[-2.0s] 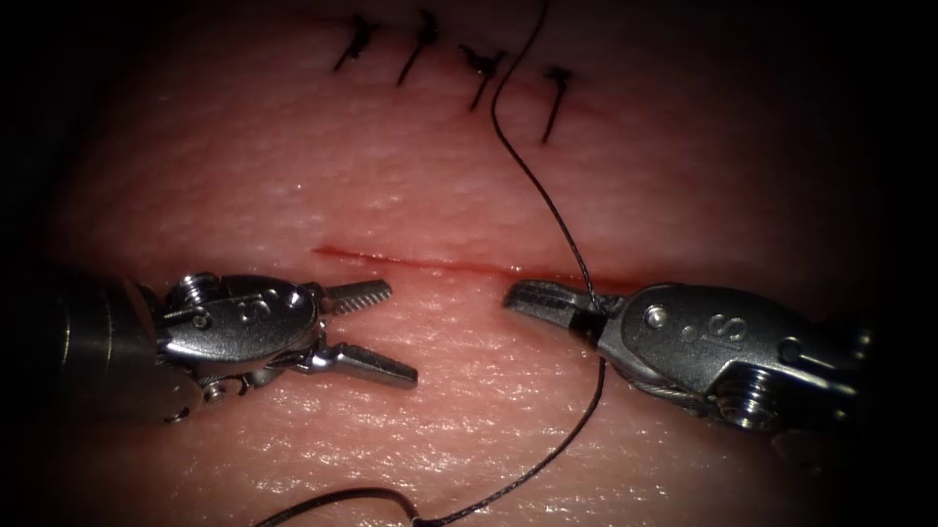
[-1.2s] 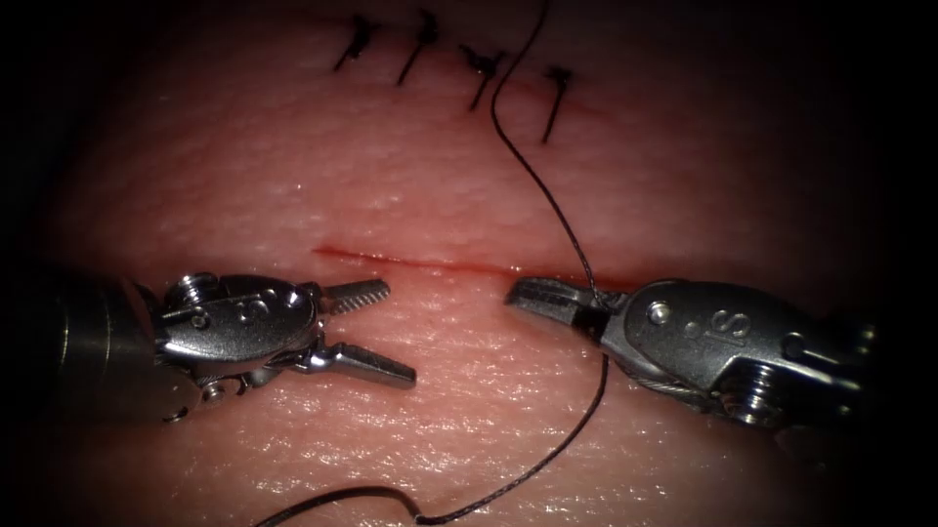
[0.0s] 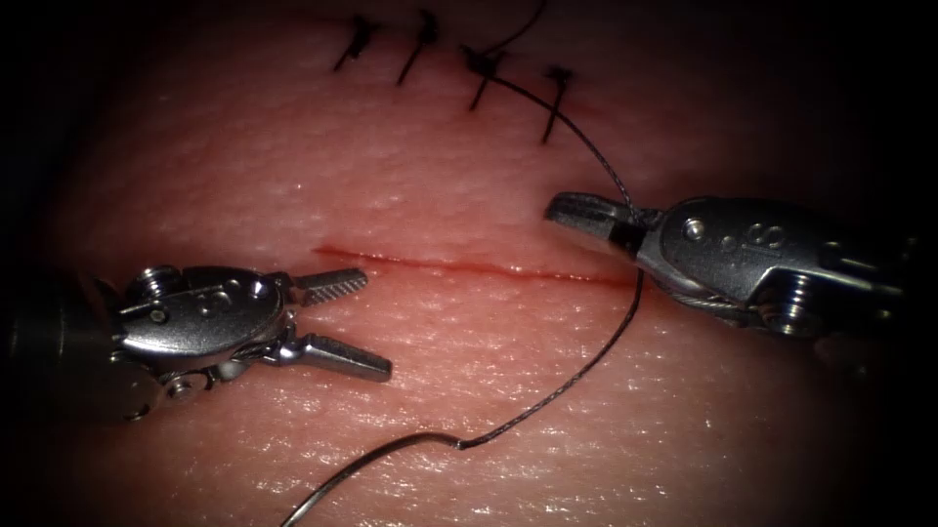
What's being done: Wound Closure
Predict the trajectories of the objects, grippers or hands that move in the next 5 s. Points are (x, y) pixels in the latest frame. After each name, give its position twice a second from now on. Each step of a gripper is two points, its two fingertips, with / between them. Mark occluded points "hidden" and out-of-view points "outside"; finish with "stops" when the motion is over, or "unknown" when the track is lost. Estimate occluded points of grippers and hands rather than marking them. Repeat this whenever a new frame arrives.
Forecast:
curved suture needle: (356, 465) (366, 451) (372, 441) (374, 438) (375, 438) (371, 434) (362, 419) (366, 405) (372, 422) stops
black suture thread: (635, 225) (645, 195) (650, 171) (650, 159) (650, 156) (651, 165) (652, 170) (663, 212) (667, 230) (660, 223) (652, 216)
left gripper: (365, 277)/(390, 372) (374, 305)/(390, 385) (391, 322)/(399, 414) (419, 340)/(418, 458) (438, 361)/(434, 480) (443, 377)/(442, 455) (446, 381)/(446, 405) (424, 362)/(427, 391) (369, 344)/(371, 360) (396, 351)/(399, 411) (423, 359)/(427, 461)
right gripper: (554, 198)/(545, 214) (561, 162)/(553, 178) (565, 136)/(558, 152) (563, 127)/(555, 143) (561, 126)/(553, 142) (562, 133)/(553, 150) (563, 138)/(554, 155) (579, 108)/(536, 205) (583, 127)/(541, 225) (573, 115)/(530, 213) (563, 102)/(520, 200)

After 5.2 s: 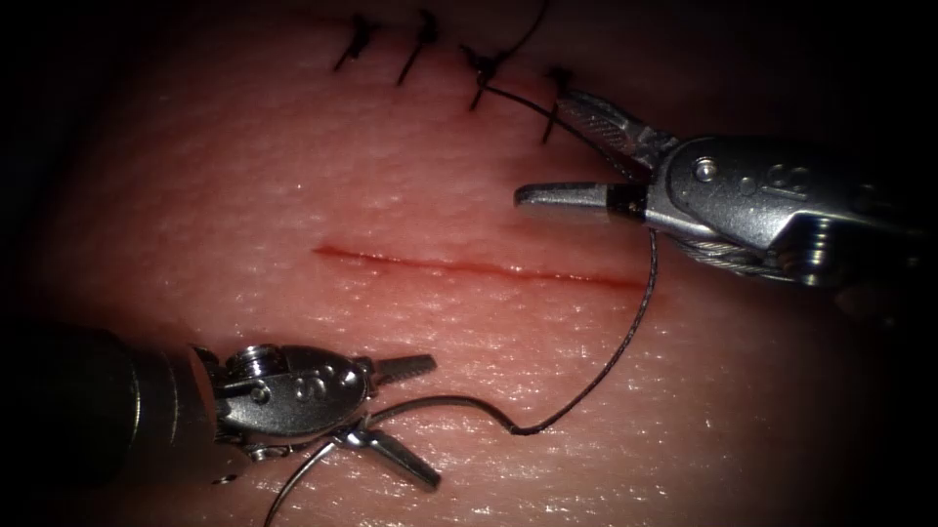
curved suture needle: (363, 422) (346, 423) (340, 407) (332, 399) (323, 391) (315, 384) (360, 391) (390, 401) (409, 414) (419, 426) (427, 420)
black suture thread: (649, 214) (646, 203) (652, 179) (613, 150) (574, 122) (535, 94) (554, 91) (576, 94) (601, 102) (610, 102) (621, 92)
left gripper: (434, 362)/(438, 482) (446, 403)/(447, 423) (428, 372)/(431, 388) (419, 356)/(423, 373) (409, 341)/(414, 358) (400, 325)/(406, 343) (448, 338)/(454, 355) (481, 351)/(487, 368) (504, 366)/(510, 381) (519, 369)/(525, 384) (523, 363)/(527, 390)
right gripper: (558, 97)/(516, 195) (563, 103)/(518, 201) (573, 107)/(529, 206) (606, 144)/(567, 250) (640, 181)/(604, 293) (673, 218)/(642, 337) (560, 219)/(524, 333) (491, 226)/(455, 337) (451, 237)/(419, 347) (441, 239)/(406, 350) (434, 265)/(416, 328)

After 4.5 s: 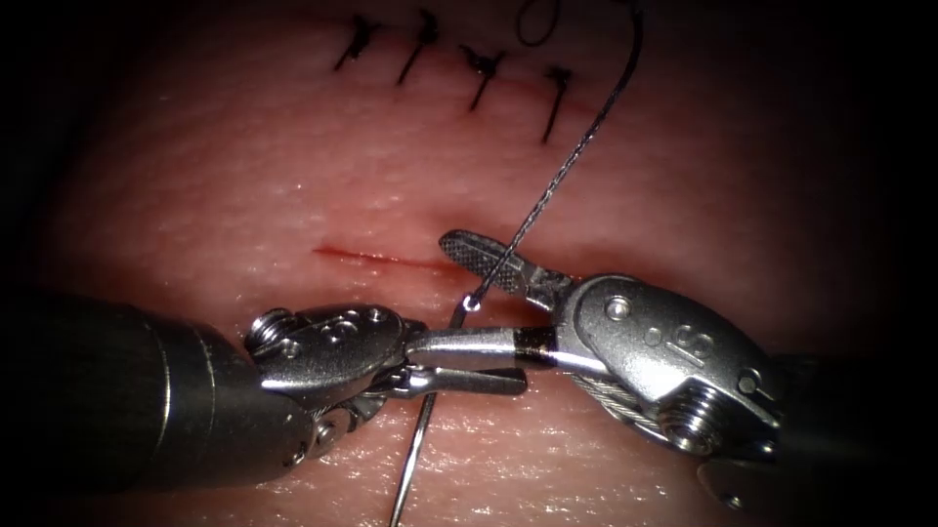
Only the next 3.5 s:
curved suture needle: (419, 426) (427, 420) (442, 417) (485, 411) (531, 402) (562, 395) (575, 388) (575, 386)
black suture thread: (610, 102) (621, 92) (635, 86) (673, 86) (717, 90) (749, 95) (759, 97) (759, 97)
left gripper: (519, 369)/(525, 384) (523, 363)/(527, 390) (491, 332)/(512, 408) (436, 297)/(460, 420) (405, 288)/(422, 397) (386, 292)/(400, 369) (383, 302)/(391, 356) (383, 300)/(393, 354)
right gripper: (441, 239)/(406, 350) (434, 265)/(416, 328) (439, 283)/(432, 317) (482, 280)/(474, 313) (533, 268)/(525, 300) (575, 254)/(565, 286) (592, 245)/(581, 277) (592, 243)/(582, 275)

